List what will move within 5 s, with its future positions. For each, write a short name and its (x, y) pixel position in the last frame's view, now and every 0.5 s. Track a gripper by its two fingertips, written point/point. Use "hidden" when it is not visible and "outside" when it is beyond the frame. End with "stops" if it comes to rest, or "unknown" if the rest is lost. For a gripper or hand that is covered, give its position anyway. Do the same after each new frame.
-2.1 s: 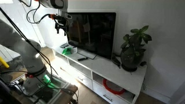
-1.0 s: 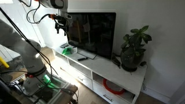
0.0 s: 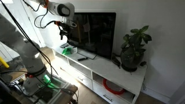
gripper: (68, 43)/(63, 41) (79, 58)/(74, 56) (82, 63)/(77, 60) (82, 63)/(77, 60) (90, 66)/(84, 64) (92, 68)/(86, 66) (93, 69)/(86, 68) (98, 81)/(92, 79) (104, 87)/(97, 85) (106, 86)/(100, 85) (106, 87)/(100, 86)

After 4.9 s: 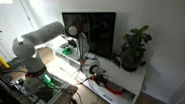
red-rimmed bowl: (114, 86) (114, 86) (114, 86) (114, 89) (114, 91) (113, 91) (109, 92) (106, 94) (105, 90) (105, 78) (104, 69)
gripper: (106, 87)/(100, 86) (106, 86)/(100, 85) (108, 85)/(101, 84) (106, 85)/(103, 85) (105, 85)/(105, 85) (105, 87)/(105, 87) (103, 88)/(103, 88) (101, 87)/(100, 87) (100, 80)/(100, 80) (98, 68)/(98, 68) (97, 63)/(97, 63)

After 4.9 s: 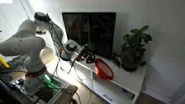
red-rimmed bowl: (104, 69) (104, 67) (105, 65) stops
gripper: (97, 63)/(97, 63) (97, 63)/(97, 63) (97, 63)/(97, 64) (96, 64)/(95, 65) (94, 63)/(90, 65) (94, 62)/(88, 65) (90, 61)/(84, 62) (87, 61)/(82, 60) (86, 61)/(82, 59) (83, 59)/(80, 56) (84, 58)/(81, 55)

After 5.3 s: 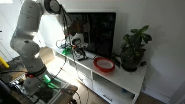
black remote control: (83, 59) (83, 59) (83, 59) (83, 59) (83, 59) (84, 59) (85, 59) (87, 59) (90, 58) (94, 58) (98, 61)
gripper: (84, 58)/(81, 55) (84, 58)/(81, 55) (84, 60)/(81, 57) (84, 60)/(83, 59) (84, 60)/(83, 58) (84, 61)/(83, 60) (85, 61)/(84, 60) (89, 59)/(89, 58) (92, 59)/(92, 57) (95, 59)/(94, 57) (102, 60)/(102, 58)

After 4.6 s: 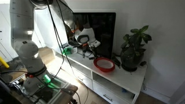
black remote control: (95, 57) (99, 62) (102, 67) stops
gripper: (96, 59)/(96, 57) (102, 61)/(103, 58) (104, 63)/(104, 60) (104, 62)/(104, 57) (102, 60)/(99, 56) (97, 60)/(92, 57) (96, 61)/(91, 58) (96, 62)/(91, 60) (98, 63)/(92, 62) (96, 64)/(93, 63) (96, 64)/(96, 64)

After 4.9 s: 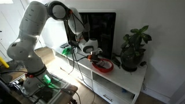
red-rimmed bowl: (103, 65) (105, 68) (105, 72) (103, 77) (98, 82) (96, 88) (97, 91) (99, 93) (102, 92) (104, 90) (105, 88)
black remote control: (101, 67) (103, 70) (103, 74) (101, 79) (96, 84) (94, 90) (95, 93) (96, 94) (100, 95) (103, 92) (104, 90)
gripper: (96, 64)/(95, 64) (98, 66)/(97, 66) (98, 68)/(97, 68) (97, 72)/(97, 71) (95, 76)/(95, 76) (92, 82)/(92, 82) (92, 83)/(92, 83) (93, 85)/(92, 85) (97, 87)/(97, 87) (98, 86)/(98, 86) (100, 84)/(99, 84)

